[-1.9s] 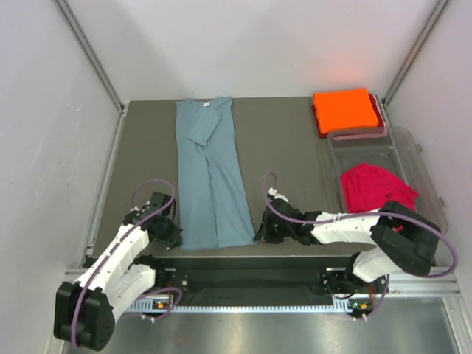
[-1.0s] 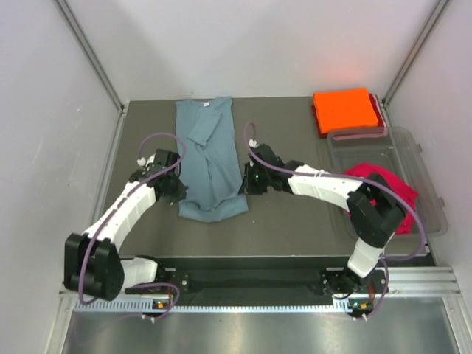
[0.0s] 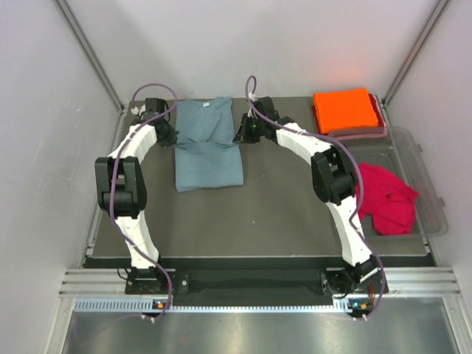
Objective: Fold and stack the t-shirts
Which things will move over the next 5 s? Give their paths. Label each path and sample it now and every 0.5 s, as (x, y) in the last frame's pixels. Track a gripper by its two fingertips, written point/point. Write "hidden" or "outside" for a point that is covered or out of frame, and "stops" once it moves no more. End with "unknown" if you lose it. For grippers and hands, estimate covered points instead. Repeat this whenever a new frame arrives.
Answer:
blue-grey t-shirt: (207, 145) (207, 143) (207, 143) (207, 143) (207, 143) (207, 143) (207, 143) (207, 143) (215, 150) (231, 170) (235, 176)
robot's left gripper: (174, 142)/(174, 142) (174, 143)/(174, 143) (175, 137)/(175, 137) (165, 156)/(173, 149) (180, 192)/(188, 184) (179, 190)/(187, 183) (183, 185)/(183, 185) (182, 184)/(182, 184) (189, 191)/(189, 191) (201, 220)/(204, 218) (206, 182)/(209, 180)
robot's right gripper: (234, 141)/(234, 141) (231, 136)/(231, 136) (233, 132)/(234, 133) (247, 139)/(254, 142) (245, 173)/(252, 175) (241, 177)/(248, 178) (238, 177)/(243, 177) (238, 177)/(241, 177) (250, 187)/(250, 187) (273, 220)/(274, 220) (267, 194)/(272, 194)

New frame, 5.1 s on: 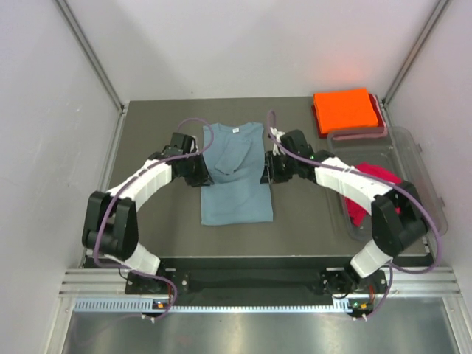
robot's left gripper: (210, 184)/(213, 183) (212, 176)/(215, 175) (207, 173)/(211, 171) (204, 173)/(210, 172) (206, 172)/(206, 172) (201, 169)/(201, 169) (199, 167)/(204, 165) (206, 174)/(211, 173) (204, 174)/(210, 173) (207, 173)/(207, 173) (205, 170)/(205, 170)
robot's right gripper: (262, 182)/(266, 181) (263, 168)/(269, 167) (260, 165)/(267, 163) (258, 167)/(263, 165) (263, 169)/(263, 169) (266, 167)/(266, 167) stops

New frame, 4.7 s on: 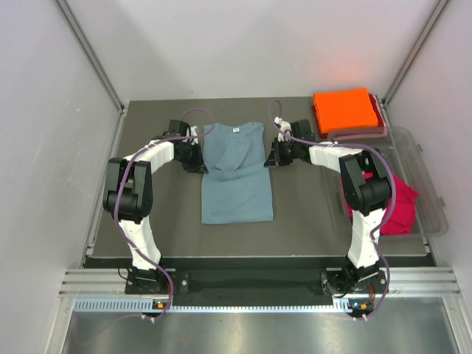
robot's left gripper: (207, 172)/(207, 172) (204, 169)/(204, 169) (195, 168)/(199, 166) (204, 184)/(207, 183) (202, 216)/(205, 215) (196, 207)/(204, 203) (197, 221)/(204, 217) (201, 217)/(201, 217) (202, 217)/(202, 217) (203, 215)/(203, 215) (205, 214)/(205, 214)
robot's right gripper: (265, 165)/(265, 165) (266, 163)/(266, 163) (265, 162)/(270, 161) (269, 176)/(272, 176) (264, 215)/(266, 215) (268, 211)/(275, 212) (267, 216)/(274, 220) (266, 215)/(268, 216) (267, 215)/(270, 217) (275, 217)/(275, 217) (284, 219)/(284, 219)

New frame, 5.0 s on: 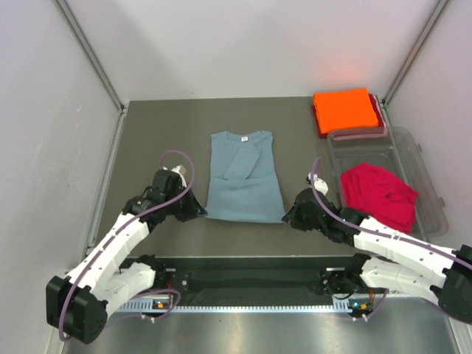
blue-grey t-shirt: (244, 178) (245, 168) (242, 158) (240, 154) stops
robot's left gripper: (206, 213)/(206, 213) (210, 173)/(210, 173) (210, 134)/(210, 134) (212, 122)/(212, 122) (202, 126)/(208, 124) (217, 152)/(219, 151) (216, 151)/(219, 150) (211, 163)/(215, 161) (211, 162)/(215, 160) (208, 158)/(214, 155) (209, 162)/(215, 160)
robot's right gripper: (284, 218)/(284, 218) (287, 181)/(287, 181) (275, 142)/(275, 142) (267, 129)/(268, 130) (270, 131)/(278, 133) (264, 164)/(271, 165) (269, 170)/(276, 170) (266, 138)/(277, 141) (264, 135)/(269, 137) (266, 133)/(268, 135) (267, 129)/(269, 131)

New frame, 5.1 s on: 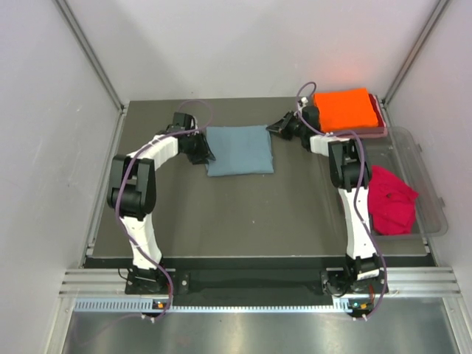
blue-grey t-shirt: (240, 150) (240, 149) (240, 149) (240, 149) (240, 149) (240, 149) (240, 149) (240, 149) (240, 150) (257, 137) (283, 128)
robot's left gripper: (209, 162)/(215, 159) (205, 162)/(210, 159) (203, 174)/(209, 172) (202, 185)/(208, 184) (202, 179)/(207, 177) (217, 163)/(219, 162) (215, 166)/(218, 164) (207, 157)/(211, 155) (204, 174)/(208, 172) stops
robot's right gripper: (267, 129)/(268, 129) (270, 123)/(275, 128) (273, 126)/(283, 131) (272, 131)/(284, 134) (256, 130)/(268, 132) (257, 130)/(268, 131) (257, 130)/(267, 132) (256, 131)/(264, 132) (260, 133)/(260, 133) (273, 112)/(273, 112) (295, 101)/(295, 101)

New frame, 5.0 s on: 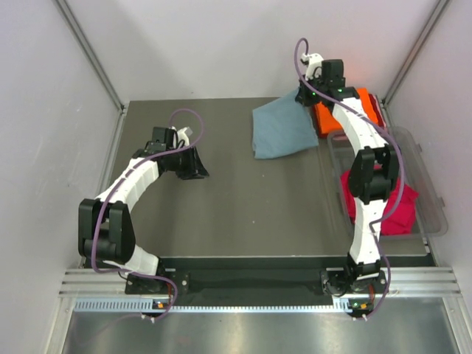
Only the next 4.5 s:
blue-grey t-shirt: (285, 128) (300, 117) (327, 103) (339, 98) (345, 98) (347, 102) stops
robot's left gripper: (205, 176)/(209, 175) (205, 176)/(209, 175) (205, 177)/(209, 175) (205, 177)/(209, 176) (206, 177)/(211, 175) (207, 179)/(212, 177) (209, 165)/(214, 163) (197, 139)/(213, 138) (192, 149)/(209, 150) (191, 155)/(209, 155)
robot's right gripper: (296, 100)/(296, 100) (310, 88)/(310, 88) (341, 73)/(341, 73) (356, 67)/(356, 67) (366, 73)/(366, 73) (372, 74)/(381, 75) (353, 81)/(372, 89) (309, 149)/(331, 152) (315, 162)/(338, 165) (317, 163)/(341, 167)

